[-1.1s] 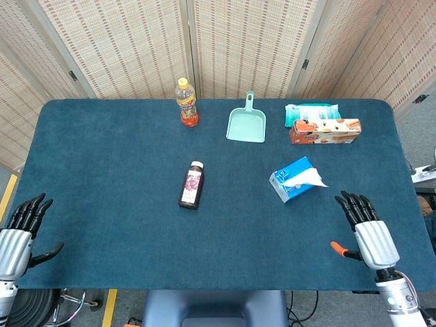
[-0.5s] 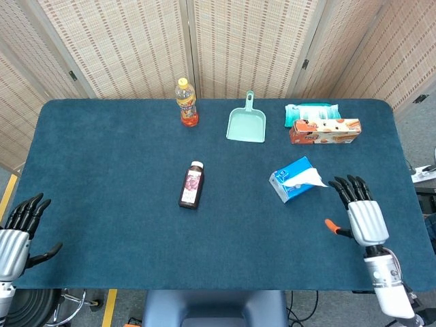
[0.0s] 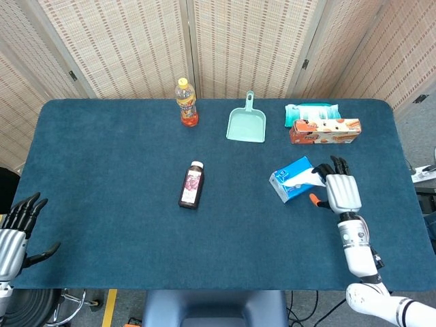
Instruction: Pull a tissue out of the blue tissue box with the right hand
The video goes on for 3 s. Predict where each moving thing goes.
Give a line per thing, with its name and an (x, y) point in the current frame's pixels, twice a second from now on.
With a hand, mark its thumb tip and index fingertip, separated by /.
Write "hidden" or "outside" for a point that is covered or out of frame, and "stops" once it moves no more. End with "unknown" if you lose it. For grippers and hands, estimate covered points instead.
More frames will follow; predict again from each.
white tissue: (305, 178) (300, 180) (302, 182) (305, 193) (307, 233) (308, 247) (309, 262)
right hand: (311, 194)/(313, 172) (301, 191)/(305, 181) (309, 191)/(312, 185) (322, 213)/(324, 203) (324, 245)/(324, 230) (323, 245)/(322, 200) (331, 242)/(336, 196)

